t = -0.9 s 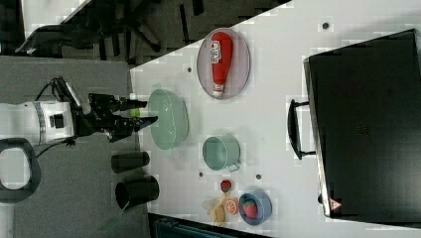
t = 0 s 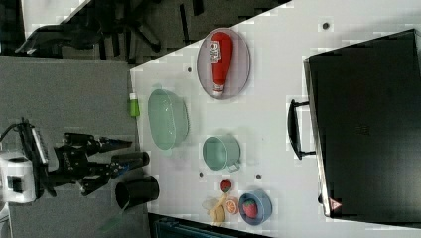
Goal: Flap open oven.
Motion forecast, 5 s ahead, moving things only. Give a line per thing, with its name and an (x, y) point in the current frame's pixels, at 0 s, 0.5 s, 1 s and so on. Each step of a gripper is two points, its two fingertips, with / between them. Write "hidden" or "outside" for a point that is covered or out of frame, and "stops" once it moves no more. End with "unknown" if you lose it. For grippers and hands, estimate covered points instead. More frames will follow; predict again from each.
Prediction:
oven door with black handle: (312, 129) (312, 129) (312, 129) (312, 129) (312, 129) (312, 129) (312, 129) (310, 129) (305, 128) (300, 128) (299, 127)
black robot gripper: (132, 143)/(130, 166) (153, 146)/(155, 160) (177, 147)/(181, 153) (232, 142)/(234, 146) (286, 137)/(288, 139) (306, 134)/(307, 136) (310, 132)/(311, 134) (310, 130)/(311, 133) (300, 128)/(301, 131) (290, 126)/(291, 129) (286, 130)/(288, 133)

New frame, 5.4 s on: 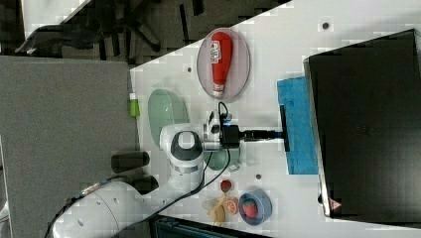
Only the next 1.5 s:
black robot gripper: (283, 133)/(285, 136) (246, 129)/(249, 132) (209, 124)/(213, 128) (189, 121)/(193, 126)

